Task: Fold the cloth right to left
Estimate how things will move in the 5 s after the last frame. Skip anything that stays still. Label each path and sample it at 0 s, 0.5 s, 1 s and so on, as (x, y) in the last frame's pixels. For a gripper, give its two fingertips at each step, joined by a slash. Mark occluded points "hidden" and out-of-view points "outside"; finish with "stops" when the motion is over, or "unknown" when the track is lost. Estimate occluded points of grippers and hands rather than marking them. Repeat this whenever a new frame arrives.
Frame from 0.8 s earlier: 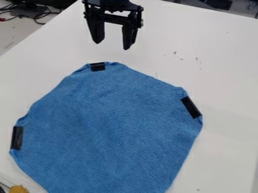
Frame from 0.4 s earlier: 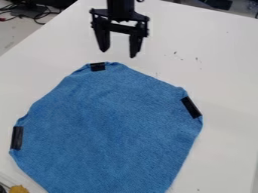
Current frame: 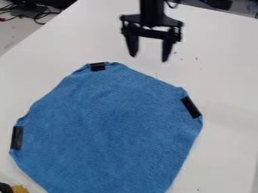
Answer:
blue cloth with black tape: (106, 133) (106, 133) (106, 133) (106, 133) (106, 133) (106, 132) (107, 131) (106, 131) (101, 134) (96, 136) (92, 137)
black robot gripper: (133, 56)/(164, 62) (168, 76)/(199, 80) (185, 89)/(217, 94) (181, 98)/(213, 103) (180, 104)/(208, 108) (182, 103)/(202, 105) (184, 102)/(196, 103) (179, 102)/(184, 103) (144, 108)/(148, 108) (108, 113)/(113, 113) (89, 123)/(94, 122)

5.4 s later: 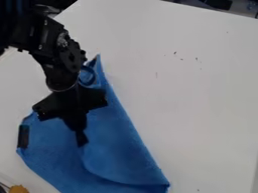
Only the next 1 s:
black robot gripper: (77, 131)/(82, 130) (64, 140)/(87, 134) (51, 120)/(89, 118)

